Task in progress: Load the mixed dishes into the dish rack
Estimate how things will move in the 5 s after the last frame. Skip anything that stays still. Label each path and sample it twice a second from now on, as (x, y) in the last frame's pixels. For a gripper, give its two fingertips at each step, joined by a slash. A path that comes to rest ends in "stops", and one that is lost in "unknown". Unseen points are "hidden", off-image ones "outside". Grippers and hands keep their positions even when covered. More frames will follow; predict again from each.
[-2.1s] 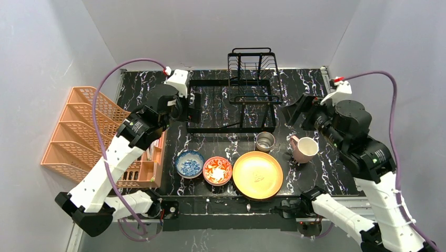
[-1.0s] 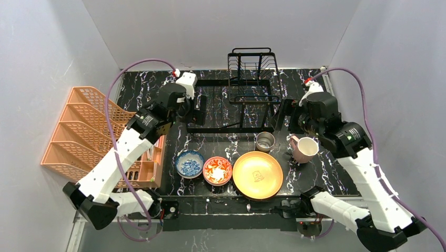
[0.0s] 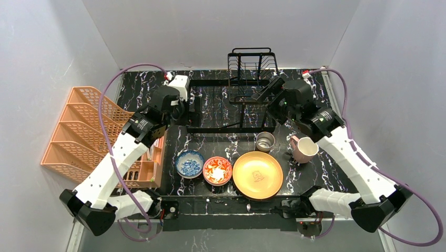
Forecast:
black wire dish rack: (238, 95) (238, 95) (238, 95) (238, 94) (237, 93) (238, 90) (240, 87) (241, 84) stops
robot's left gripper: (179, 112)/(202, 115) (180, 116)/(202, 120) (180, 117)/(202, 121) (180, 118)/(202, 122) (178, 118)/(200, 121) (179, 118)/(201, 121) (183, 109)/(205, 111) (176, 105)/(197, 103) (182, 101)/(200, 100) (186, 99)/(202, 98) (190, 101)/(196, 100)
robot's right gripper: (253, 96)/(267, 110) (252, 97)/(263, 113) (251, 92)/(262, 109) (250, 93)/(258, 106) (251, 92)/(258, 102) (258, 86)/(266, 94) (269, 73)/(277, 78) (269, 68)/(284, 74) (277, 76)/(293, 82) (245, 118)/(261, 121) (235, 127)/(250, 130)

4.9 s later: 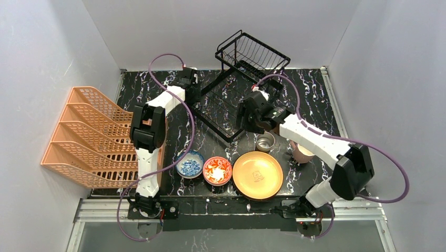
black wire dish rack: (241, 84) (245, 79) (241, 79) (225, 79) (218, 82) (217, 85) (219, 87) (220, 88) stops
robot's left gripper: (189, 100)/(197, 100) (202, 105)/(203, 105) (198, 108)/(199, 108) (187, 114)/(188, 114) (183, 119)/(185, 119) (183, 124)/(184, 124) (188, 129)/(189, 128) (186, 128)/(193, 127) (185, 122)/(194, 120) (191, 125)/(192, 125) (195, 125)/(196, 125)
robot's right gripper: (235, 127)/(250, 130) (239, 126)/(252, 131) (250, 120)/(262, 126) (252, 118)/(264, 124) (248, 122)/(260, 126) (244, 118)/(257, 122) (247, 116)/(259, 120) (249, 120)/(259, 122) (249, 121)/(256, 122) (253, 123)/(253, 123) (257, 122)/(257, 122)

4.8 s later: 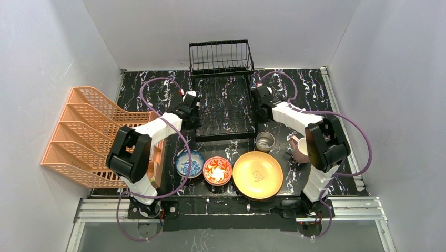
blue floral bowl: (190, 164) (190, 164) (190, 164) (190, 164) (190, 164) (190, 164) (190, 164) (190, 164) (191, 152) (195, 137) (213, 122)
robot's left gripper: (195, 125)/(195, 125) (193, 127)/(198, 126) (177, 120)/(193, 117) (168, 130)/(186, 125) (164, 154)/(179, 148) (170, 165)/(178, 162) (175, 166)/(179, 164) (176, 165)/(177, 165) (176, 154)/(177, 153) (180, 138)/(181, 137) (199, 123)/(200, 122)
robot's right gripper: (256, 122)/(256, 122) (256, 121)/(260, 122) (257, 107)/(268, 109) (260, 109)/(272, 111) (255, 116)/(266, 117) (254, 120)/(264, 121) (254, 121)/(264, 122) (254, 121)/(264, 122) (254, 120)/(264, 121) (249, 119)/(261, 121) (246, 117)/(259, 119)

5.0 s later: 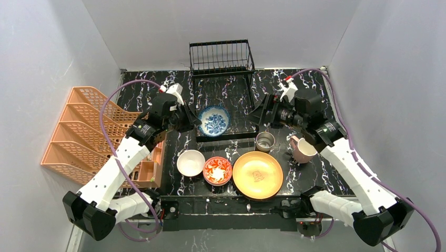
blue floral bowl: (214, 120) (215, 114) (217, 111) (217, 109) (216, 110) (216, 111) (216, 111) (216, 112) (215, 113) (217, 114) (223, 105)
robot's left gripper: (200, 122)/(200, 122) (204, 118)/(204, 117) (207, 115)/(207, 115) (207, 114)/(207, 113) (208, 116)/(208, 115) (208, 116)/(208, 115) (208, 116)/(208, 115) (208, 117)/(208, 117) (207, 117)/(208, 117) (206, 119)/(208, 116) (195, 118)/(206, 111)
robot's right gripper: (245, 117)/(259, 119) (240, 111)/(249, 116) (229, 112)/(237, 119) (224, 109)/(232, 116) (222, 107)/(229, 112) (222, 107)/(228, 112) (221, 107)/(227, 112) (220, 108)/(227, 114) (220, 109)/(227, 113) (221, 110)/(228, 114) (223, 101)/(233, 105)

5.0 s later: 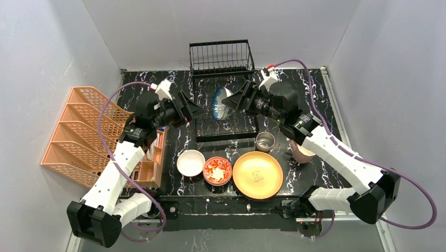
blue floral bowl: (224, 104) (238, 106) (242, 107) (242, 104) (238, 101) (238, 100) (238, 98) stops
robot's left gripper: (194, 117)/(206, 110) (175, 120)/(193, 115) (162, 130)/(182, 124) (160, 140)/(180, 134) stops
robot's right gripper: (223, 100)/(234, 103) (230, 107)/(245, 106) (235, 110)/(250, 106) (234, 104)/(248, 102) (231, 101)/(245, 100) (231, 100)/(245, 100) (231, 99)/(244, 98) (230, 99)/(243, 99) (230, 99)/(243, 99) (230, 103)/(247, 103) (233, 99)/(250, 99)

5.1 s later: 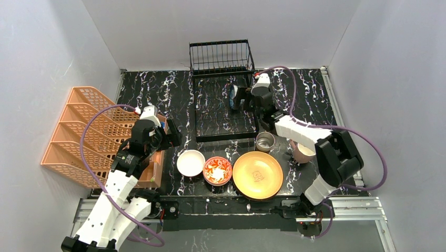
white bowl: (190, 163) (190, 163) (190, 163) (190, 163) (191, 163) (191, 162) (191, 160) (191, 158) (190, 147) (199, 133) (209, 123)
robot's left gripper: (161, 139)/(181, 134) (161, 140)/(181, 135) (165, 146)/(184, 141) (169, 161)/(186, 157) (173, 171)/(186, 167) (179, 170)/(186, 167) (181, 170)/(184, 169) (180, 168)/(181, 168) (176, 152)/(177, 152) (187, 137)/(188, 137) (200, 125)/(201, 125)
robot's right gripper: (235, 99)/(252, 100) (250, 108)/(268, 111) (259, 116)/(278, 118) (255, 124)/(273, 124) (254, 125)/(271, 125) (254, 126)/(271, 126) (253, 127)/(270, 127) (253, 127)/(270, 126) (253, 127)/(270, 127) (244, 129)/(258, 129) (232, 127)/(241, 127)

